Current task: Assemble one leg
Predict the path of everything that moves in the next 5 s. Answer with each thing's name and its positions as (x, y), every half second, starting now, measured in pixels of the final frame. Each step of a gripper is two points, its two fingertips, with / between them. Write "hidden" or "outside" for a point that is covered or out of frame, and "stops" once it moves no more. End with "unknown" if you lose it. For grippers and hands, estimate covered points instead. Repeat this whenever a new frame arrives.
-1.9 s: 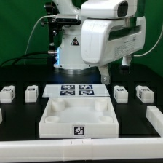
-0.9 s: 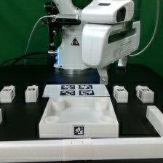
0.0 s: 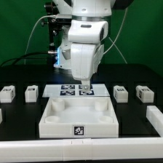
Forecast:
white square tabletop: (79, 116) (79, 116) (79, 116) (79, 116) (79, 116) (79, 115) (84, 116) (96, 119) (101, 121) (111, 123) (120, 124)
gripper: (87, 90)/(92, 80) (87, 92)/(88, 81) (85, 101)/(83, 88) (84, 107)/(83, 94) (84, 106)/(83, 96) (84, 102)/(84, 101) (84, 102)/(84, 101) (96, 106)/(95, 104) (103, 107)/(102, 106) (114, 109)/(114, 107) (118, 110)/(117, 109)

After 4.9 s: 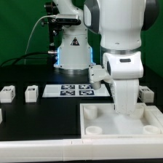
gripper: (118, 110)/(117, 108) (119, 111)/(117, 107) (117, 104)/(117, 93) (116, 95)/(119, 85) (114, 95)/(121, 85) (113, 89)/(136, 85) (136, 87)/(159, 84) (134, 87)/(156, 84) (136, 87)/(159, 86) (141, 88)/(162, 86) (139, 92)/(160, 90)

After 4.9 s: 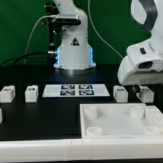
white table leg with tags: (145, 94) (145, 94) (145, 94) (145, 94) (144, 90) (142, 81) (140, 72) (143, 75) (144, 65) (140, 70) (140, 73)
gripper: (139, 91)/(160, 89) (139, 92)/(160, 91) (134, 92)/(155, 90) (136, 95)/(156, 93) (142, 95)/(151, 94) (140, 90)/(150, 89) (135, 72)/(144, 72) (139, 75)/(149, 75) (135, 65)/(147, 64) (136, 69)/(147, 68) (132, 72)/(144, 70)

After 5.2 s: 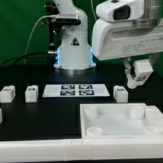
white table leg with tags: (140, 73) (138, 81) (136, 82) (139, 84) (143, 88) (146, 92) (149, 95) (150, 98) (152, 103) (153, 107) (155, 110)
gripper: (132, 73)/(144, 71) (127, 82)/(139, 80) (129, 80)/(144, 78) (130, 83)/(144, 81) (137, 87)/(152, 85) (138, 89)/(153, 87) (141, 93)/(155, 91) (140, 95)/(155, 93) (143, 98)/(158, 96) (147, 104)/(161, 101) (147, 107)/(161, 105)

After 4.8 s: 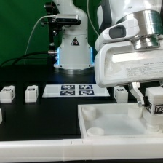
white table leg with tags: (155, 109) (155, 112) stops
gripper: (147, 105)/(162, 103) (148, 109)/(162, 107) (148, 109)/(162, 107) (138, 112)/outside (138, 104)/outside (139, 94)/outside (133, 96)/outside (133, 96)/outside (135, 103)/outside (137, 110)/outside (146, 110)/(161, 108)

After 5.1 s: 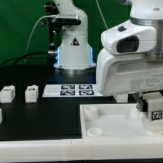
gripper: (146, 110)/(162, 108) (146, 109)/(162, 110) (150, 107)/outside (152, 105)/outside (145, 102)/outside (134, 107)/outside (138, 112)/outside (142, 113)/outside (147, 111)/(160, 107) (148, 109)/outside (150, 107)/outside

